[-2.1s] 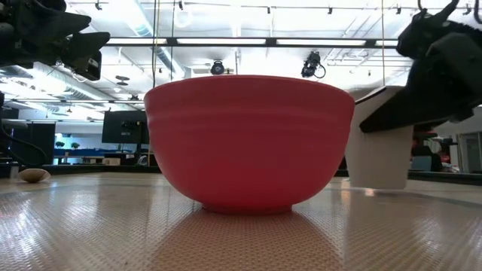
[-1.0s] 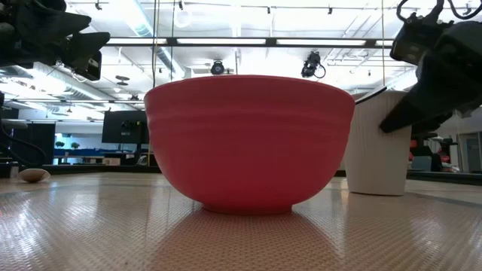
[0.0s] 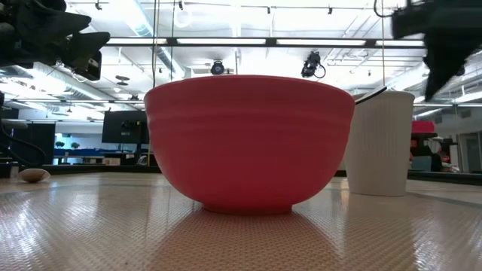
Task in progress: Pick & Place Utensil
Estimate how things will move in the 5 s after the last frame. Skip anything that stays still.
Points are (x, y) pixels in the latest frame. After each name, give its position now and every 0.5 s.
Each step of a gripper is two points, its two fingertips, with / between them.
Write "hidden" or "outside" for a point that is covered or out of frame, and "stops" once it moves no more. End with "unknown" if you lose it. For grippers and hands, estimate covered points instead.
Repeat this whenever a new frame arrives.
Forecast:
robot's right gripper: (428, 99)/(429, 102) (355, 112)/(385, 112) (348, 149)/(377, 151) (347, 174)/(375, 176) (352, 179)/(371, 180) (357, 182)/(371, 182) (367, 184)/(372, 184) (406, 187)/(410, 187) (415, 187)/(425, 186) (364, 180)/(377, 181) (363, 179)/(371, 180)

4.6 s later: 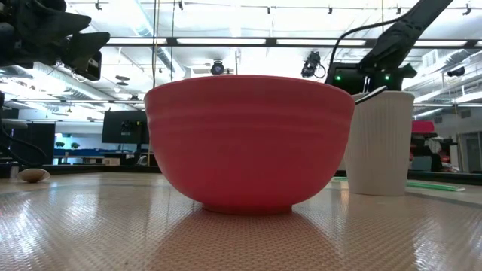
green straw: (398, 184) (399, 184) (398, 184) (393, 166) (382, 120) (369, 75) (362, 58) (357, 77) (336, 84) (331, 85) (331, 85)
robot's right gripper: (361, 179)/(373, 180) (362, 179)/(370, 179) (367, 186)/(374, 186) (371, 183)/(373, 183) (357, 127)/(358, 127) (323, 36)/(323, 37) outside (335, 29)/(333, 33) (333, 40)/(329, 48) outside outside

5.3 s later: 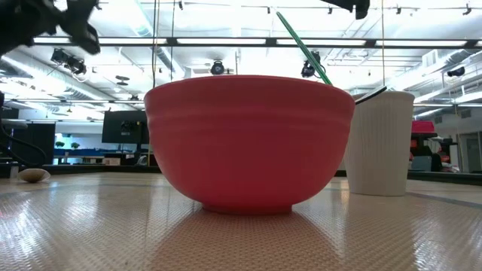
spoon with purple handle: (35, 175) (35, 175) (35, 175) (35, 175) (35, 175) (35, 175) (35, 175) (43, 175) (55, 176) (77, 167) hidden
robot's left gripper: outside outside outside (180, 40)/(184, 29) (167, 102)/(177, 96) (106, 153)/(123, 152) (39, 167)/(62, 168) (42, 181)/(65, 182) (59, 183)/(63, 183) (77, 174)/(79, 175) (145, 108)/(147, 108)

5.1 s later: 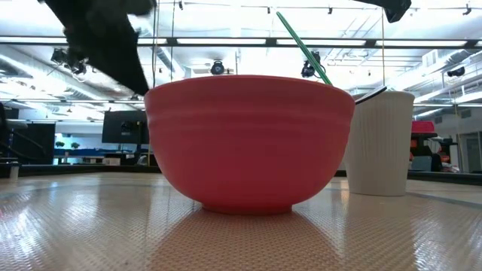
spoon with purple handle: hidden (235, 32) (279, 45) (287, 39) hidden hidden hidden hidden (282, 0) (304, 0) (307, 9)
robot's left gripper: (148, 96)/(149, 95) (214, 42)/(215, 39) (279, 61)/(280, 58) (281, 56)/(282, 53) outside outside outside outside outside outside (202, 22)/outside

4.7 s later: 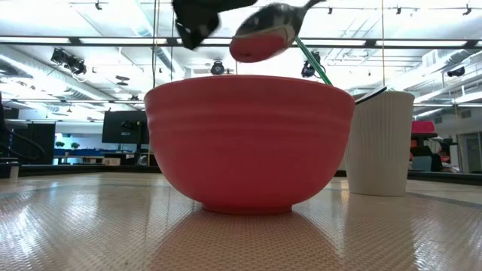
spoon with purple handle: (313, 0) (304, 15) (290, 74) (292, 80) (297, 92) (303, 98) (314, 110) (318, 111) stops
robot's left gripper: outside (188, 35)/(190, 6) (205, 49)/(212, 25) (209, 50)/(217, 27) (209, 50)/(218, 27) (209, 50)/(218, 27) (209, 50)/(218, 27) (212, 48)/(220, 26) (214, 54)/(224, 38) (216, 83)/(220, 68) (193, 62)/(193, 56)
robot's right gripper: outside outside (346, 27)/(338, 24) (331, 63)/(323, 57) (334, 76)/(326, 70) (348, 77)/(328, 63) (369, 88)/(344, 74) (399, 75)/(358, 59) (389, 3)/outside outside outside/(390, 11)

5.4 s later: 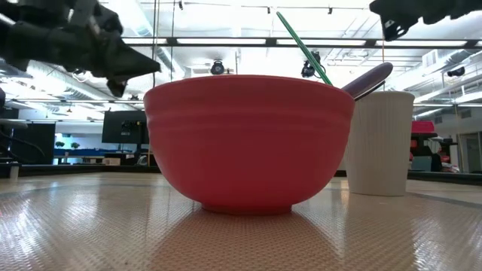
robot's left gripper: (160, 63)/(160, 63) (137, 52)/(137, 52) (121, 42)/(120, 42) (117, 35)/(117, 35) (121, 52)/(121, 51) (118, 51)/(118, 51) (121, 57)/(120, 56) stops
robot's right gripper: (373, 7)/(372, 8) (378, 10)/(378, 11) (401, 25)/(401, 25) (407, 38)/(407, 38) (402, 55)/(402, 55) (390, 54)/(389, 54) (384, 67)/(383, 68) stops

